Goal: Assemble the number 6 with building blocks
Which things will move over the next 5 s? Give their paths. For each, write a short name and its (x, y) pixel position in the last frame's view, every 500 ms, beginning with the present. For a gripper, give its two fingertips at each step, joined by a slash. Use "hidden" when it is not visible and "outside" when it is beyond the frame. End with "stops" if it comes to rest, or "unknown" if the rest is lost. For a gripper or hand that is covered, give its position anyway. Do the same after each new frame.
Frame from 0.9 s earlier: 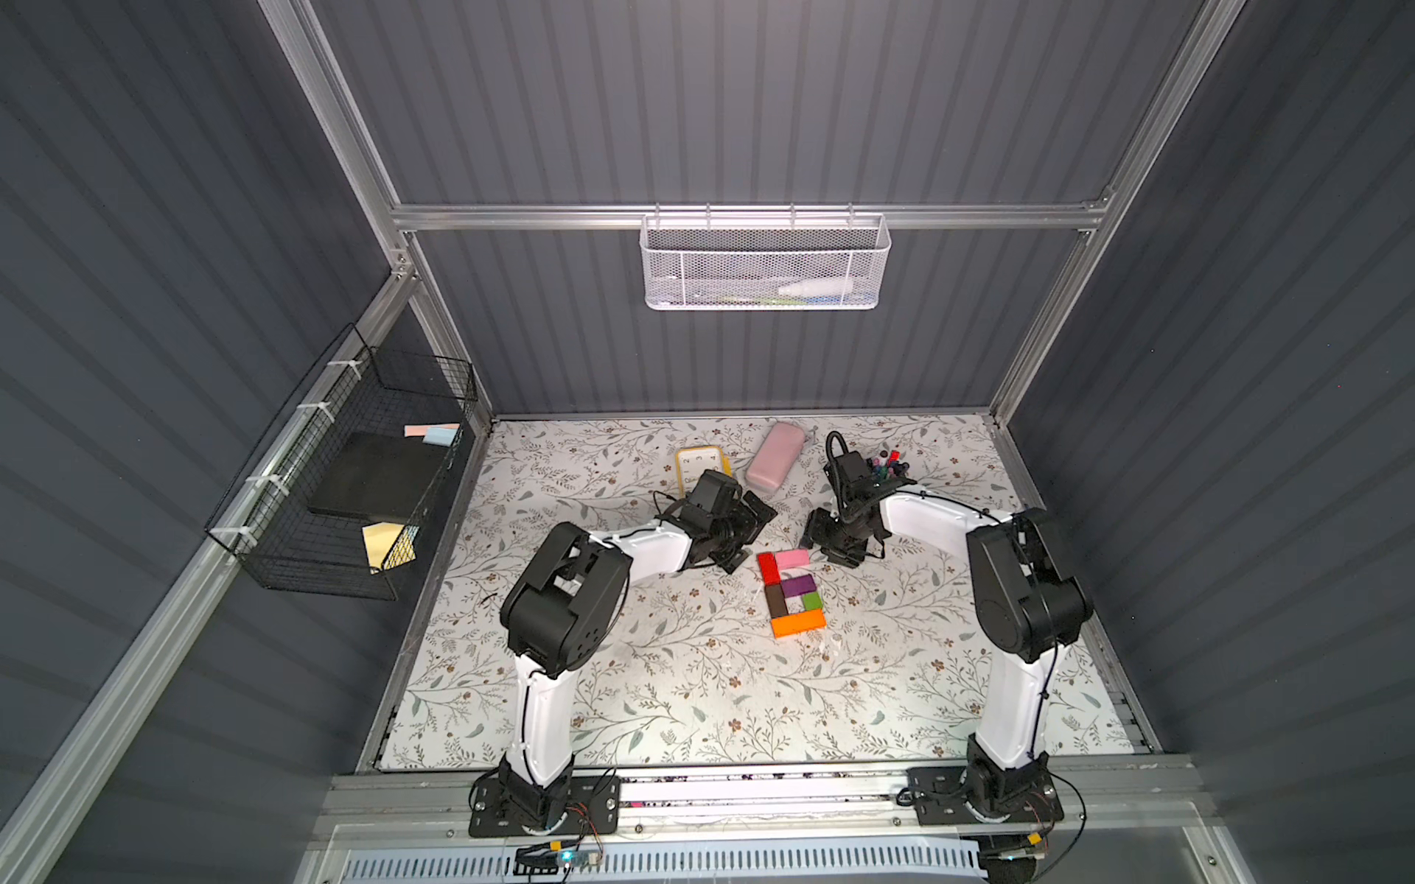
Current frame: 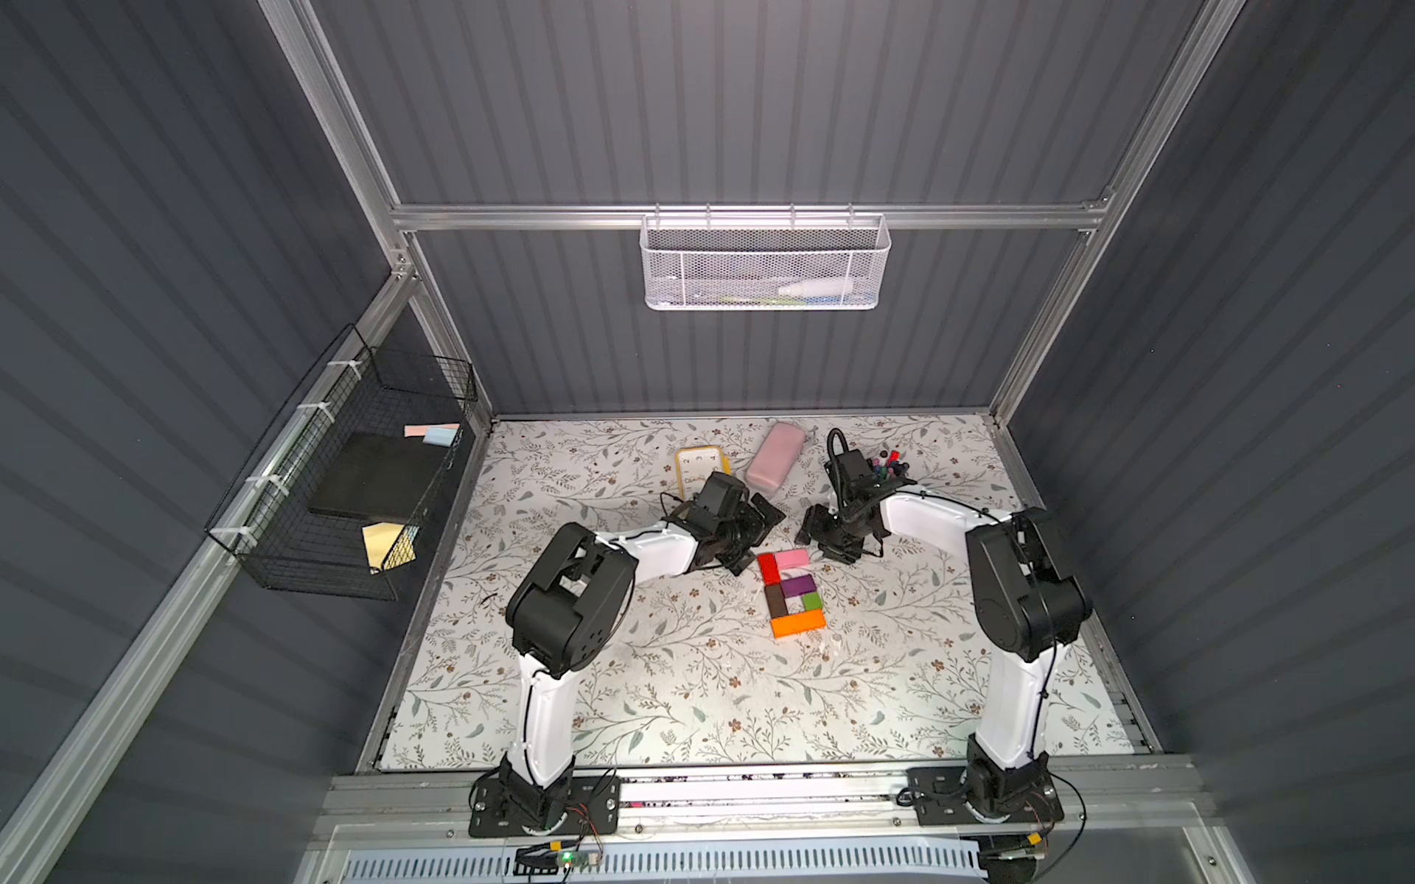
robot's left gripper: (758, 550)/(785, 513) (760, 549)/(787, 512) (761, 549)/(788, 512) (761, 549)/(788, 512) (761, 549)/(788, 512) (758, 548)/(786, 511) (721, 523)/(756, 488) (606, 491)/(656, 462) (542, 548)/(599, 523) (522, 531)/(577, 508) (526, 527)/(579, 511)
robot's right gripper: (795, 541)/(822, 554) (791, 543)/(816, 556) (788, 543)/(813, 556) (784, 543)/(809, 557) (781, 544)/(806, 558) (790, 542)/(816, 555) (798, 515)/(828, 526) (850, 489)/(895, 499) (920, 503)/(979, 525) (944, 536)/(1002, 562) (936, 528)/(994, 547)

